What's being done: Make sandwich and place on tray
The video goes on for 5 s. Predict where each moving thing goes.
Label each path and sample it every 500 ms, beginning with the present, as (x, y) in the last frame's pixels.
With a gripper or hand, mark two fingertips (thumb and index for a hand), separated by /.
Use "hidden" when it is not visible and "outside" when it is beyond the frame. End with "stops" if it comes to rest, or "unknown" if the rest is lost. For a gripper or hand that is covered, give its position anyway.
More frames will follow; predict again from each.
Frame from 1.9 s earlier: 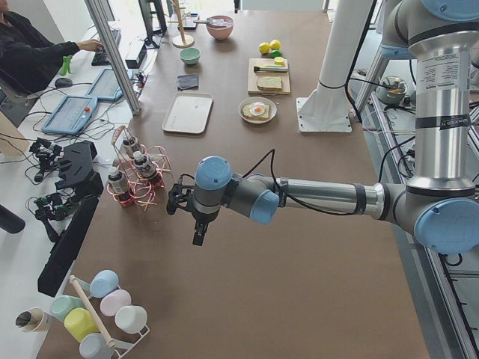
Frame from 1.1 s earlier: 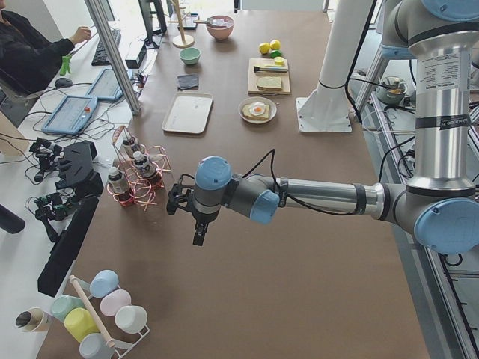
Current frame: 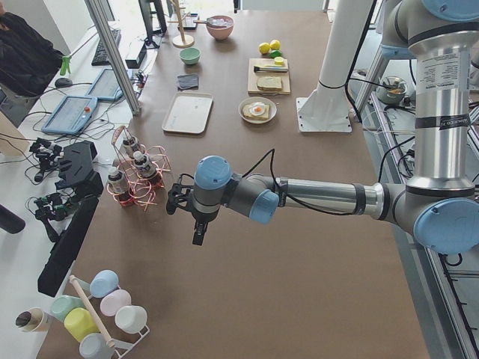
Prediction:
robot's left gripper: (198, 240)/(204, 216) (199, 241)/(205, 216) (199, 241)/(205, 216) (199, 240)/(205, 215) (199, 241)/(205, 216) (199, 239)/(206, 214) (199, 237)/(205, 212) (198, 234)/(204, 210) (197, 221)/(202, 197) (206, 193)/(207, 171) (215, 178)/(214, 158)
robot's right gripper: (237, 14)/(236, 7) (237, 14)/(236, 7) (237, 14)/(236, 7) (237, 14)/(236, 7) (237, 14)/(236, 7) (235, 13)/(235, 7) (235, 13)/(234, 7) (234, 14)/(233, 8) (233, 23)/(232, 18) (234, 40)/(234, 36) (247, 56)/(246, 52)

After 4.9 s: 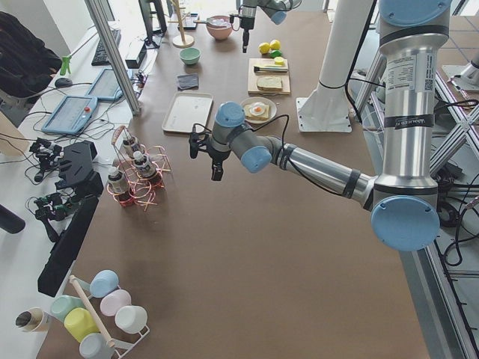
plain bread slice: (269, 83) (269, 83) (269, 83) (269, 83) (269, 83) (269, 83) (268, 82) (264, 79) (262, 85) (260, 95) (259, 101)
robot's left gripper: (214, 179)/(213, 159) (220, 173)/(218, 153) (222, 169)/(221, 149) (222, 170)/(220, 150) (221, 170)/(220, 151) (222, 170)/(220, 151) (221, 170)/(220, 151) (221, 170)/(220, 151) (221, 172)/(219, 152) stops
robot's right gripper: (245, 54)/(244, 50) (260, 70)/(260, 65) (270, 78)/(270, 73) (271, 79)/(271, 75) (271, 81)/(271, 77) (271, 80)/(271, 79) (270, 76)/(270, 76) (267, 71)/(267, 71) (263, 80)/(263, 80) (261, 93)/(261, 93) (259, 100)/(259, 100)

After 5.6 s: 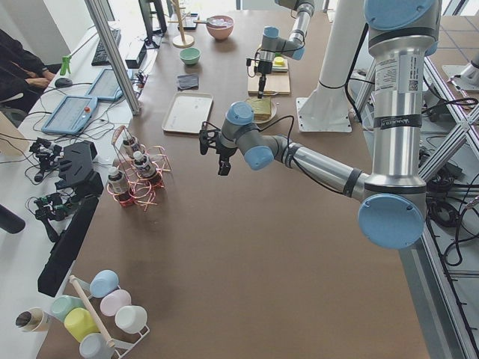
plain bread slice: (258, 107) hidden hidden hidden hidden hidden (257, 108) (257, 108) (257, 108) (255, 107) (248, 99)
round plate with egg toast: (257, 110) hidden hidden hidden hidden hidden (257, 110) (257, 110) (257, 110) (256, 110) (249, 102)
robot's left gripper: (220, 174)/(218, 155) (219, 169)/(218, 150) (224, 149)/(221, 130) (237, 130)/(234, 113) (250, 128)/(248, 114) (262, 124)/(261, 116) (262, 123)/(261, 117) (259, 125)/(258, 119) (258, 127)/(257, 121) (258, 125)/(258, 122) (254, 118)/(254, 118)
robot's right gripper: (259, 100)/(259, 100) (256, 91)/(255, 90) (244, 69)/(246, 69) (240, 47)/(243, 46) (242, 38)/(244, 38) stops

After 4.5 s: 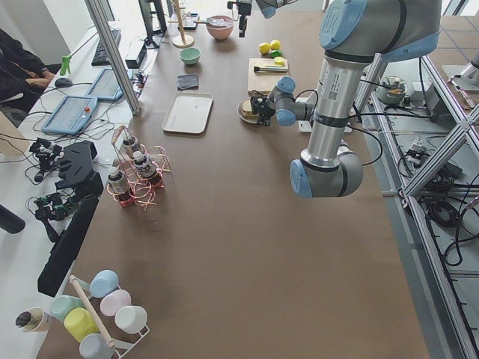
plain bread slice: (255, 108) (248, 99) (235, 94) (213, 98) (190, 103) (187, 105) stops
round plate with egg toast: (256, 110) (249, 102) (236, 98) (214, 101) (192, 105) (188, 108) stops
robot's left gripper: (258, 125)/(258, 122) (254, 119)/(254, 118) (241, 110)/(240, 110) (213, 110)/(213, 110) (194, 118)/(194, 118) (198, 119)/(198, 118) (198, 122)/(197, 122) (197, 123)/(192, 116) (204, 123)/(195, 109) (214, 125)/(208, 108) (201, 141)/(200, 124)
robot's right gripper: (241, 39)/(243, 39) (241, 39)/(243, 39) (241, 39)/(243, 39) (242, 39)/(244, 39) (242, 39)/(244, 38) (242, 38)/(244, 38) (242, 38)/(244, 38) (242, 38)/(244, 38) (241, 38)/(243, 38) (240, 34)/(243, 34) (238, 27)/(240, 24)

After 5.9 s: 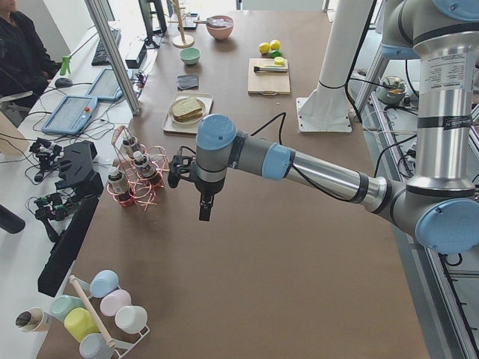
human hand on the right: (46, 75)/(49, 79) (63, 43)/(66, 43) (77, 39)/(82, 37) (92, 44)/(97, 39) stops
robot's left gripper: (204, 218)/(208, 193) (209, 246)/(212, 219) (211, 253)/(214, 225) (209, 252)/(213, 224) (207, 251)/(211, 223) stops

